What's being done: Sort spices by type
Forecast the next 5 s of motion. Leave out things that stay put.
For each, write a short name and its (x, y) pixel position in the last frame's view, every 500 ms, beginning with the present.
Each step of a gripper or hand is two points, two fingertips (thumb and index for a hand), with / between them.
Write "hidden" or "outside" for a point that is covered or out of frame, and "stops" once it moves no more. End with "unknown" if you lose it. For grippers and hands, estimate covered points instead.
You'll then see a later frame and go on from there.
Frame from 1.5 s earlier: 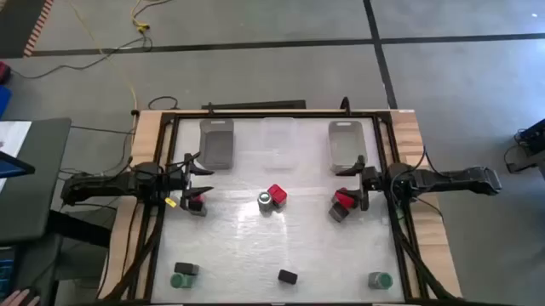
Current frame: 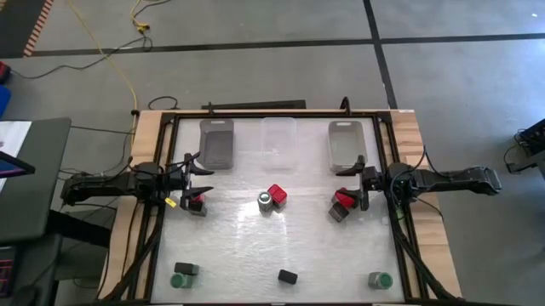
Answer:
robot's left gripper: (215, 176)/(215, 189) (215, 176)/(215, 189) (215, 176)/(215, 189) (215, 176)/(215, 189) (215, 176)/(215, 189) (212, 167)/(212, 180) (211, 164)/(212, 177) (211, 163)/(212, 179) (213, 162)/(214, 179) (229, 174)/(230, 191) (216, 196)/(214, 213)

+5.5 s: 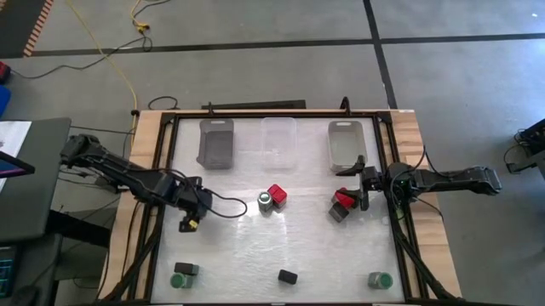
robot's left gripper: (204, 203)/(202, 219) (195, 201)/(194, 217) (195, 202)/(194, 216) (197, 207)/(196, 213) (201, 202)/(200, 208) (213, 158)/(213, 165) (219, 130)/(218, 136) (215, 125)/(215, 130) (218, 126)/(218, 131) (215, 133)/(215, 138) (216, 131)/(216, 136)

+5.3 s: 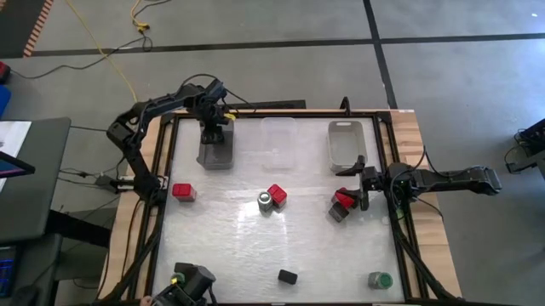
robot's left gripper: (217, 130)/(217, 136) (218, 130)/(218, 136) (217, 129)/(217, 136) (218, 129)/(218, 138) (216, 124)/(216, 135) (216, 119)/(220, 130) (218, 117)/(223, 130) (216, 115)/(224, 132) (208, 108)/(223, 123) (238, 124)/(251, 141) (260, 151)/(271, 169)

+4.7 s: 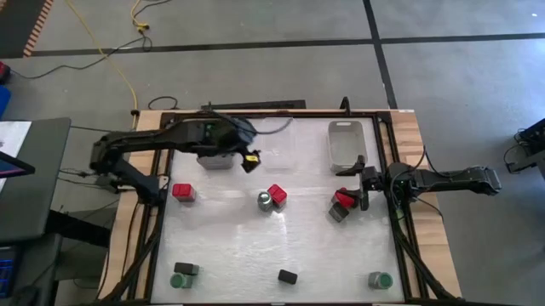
green-capped spice bottle: (265, 202) (265, 202) hidden hidden hidden (251, 192) stops
robot's left gripper: (249, 133)/(261, 151) (257, 165)/(268, 183) (255, 182)/(266, 200) (254, 183)/(268, 199) (258, 187)/(271, 203) (254, 187)/(267, 203) (256, 186)/(267, 204) (263, 184)/(267, 205) (275, 188)/(266, 208) (286, 192)/(273, 209) (287, 193)/(273, 208)

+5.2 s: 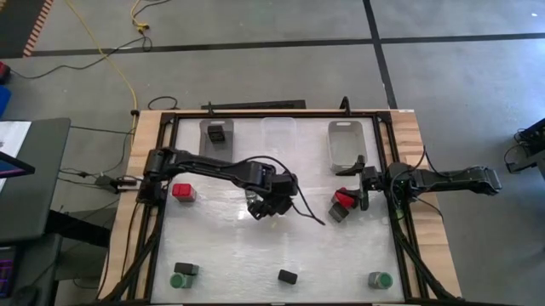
red-lidded spice jar: hidden hidden hidden hidden hidden (277, 117) (276, 126) stops
robot's left gripper: (288, 194)/(273, 208) (287, 187)/(273, 201) (284, 190)/(274, 200) (284, 193)/(275, 201) (292, 136)/(289, 148) (273, 111)/(274, 121) (276, 123)/(276, 133) (277, 123)/(277, 132) (278, 121)/(278, 134) stops

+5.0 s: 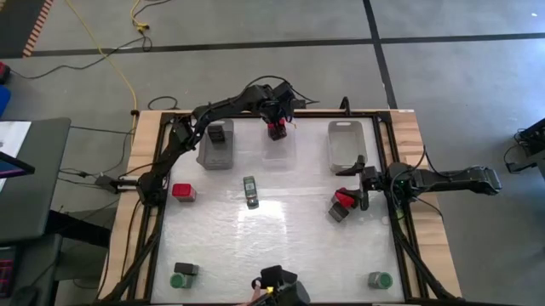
hand on the left: (260, 304)/(257, 284) (269, 304)/(265, 294) outside outside outside outside outside outside outside outside outside
robot's left gripper: (277, 118)/(281, 131) (282, 115)/(286, 128) (283, 130)/(286, 144) (274, 148)/(278, 162) (241, 165)/(245, 181) (221, 168)/(224, 184) stops
robot's right gripper: (336, 191)/(336, 174) (336, 191)/(336, 174) (336, 191)/(336, 174) (336, 191)/(336, 174) (336, 191)/(336, 174) (336, 191)/(336, 174) (336, 189)/(336, 173) (336, 188)/(336, 173) (337, 177)/(339, 162) (342, 167)/(349, 156) (365, 187)/(366, 171)

